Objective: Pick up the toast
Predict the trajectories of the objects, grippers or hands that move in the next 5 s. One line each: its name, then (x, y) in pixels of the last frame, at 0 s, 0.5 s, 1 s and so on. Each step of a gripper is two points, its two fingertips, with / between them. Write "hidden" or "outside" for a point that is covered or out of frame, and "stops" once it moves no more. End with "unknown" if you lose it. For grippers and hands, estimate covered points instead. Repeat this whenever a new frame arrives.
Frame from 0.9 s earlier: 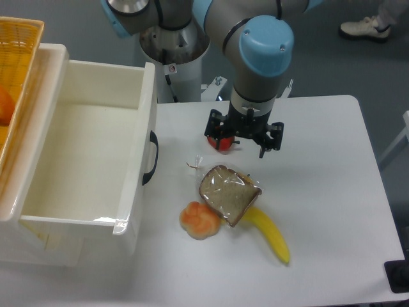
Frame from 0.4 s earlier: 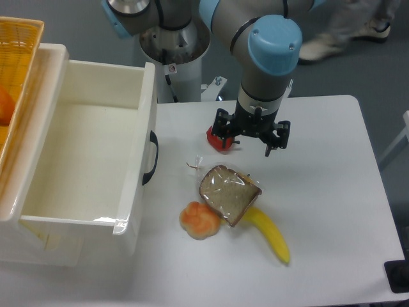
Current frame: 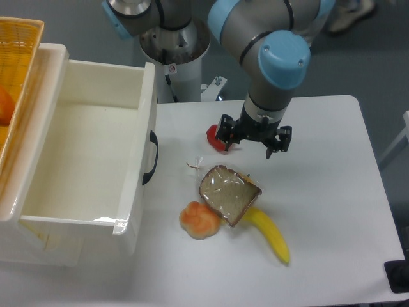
toast slice in plastic wrap: (229, 194) (229, 194) (229, 194) (229, 194) (229, 194) (229, 194) (227, 194) (224, 195) (219, 195) (214, 180) (208, 165)
gripper: (264, 155)/(226, 147) (271, 170)/(235, 169) (271, 175)/(238, 175) (272, 184)/(242, 183) (272, 188)/(241, 188) (266, 192)/(236, 191) (260, 191)/(236, 190) (253, 192)/(241, 191) (244, 192)/(244, 192) (240, 181)/(240, 181) (229, 163)/(229, 163)

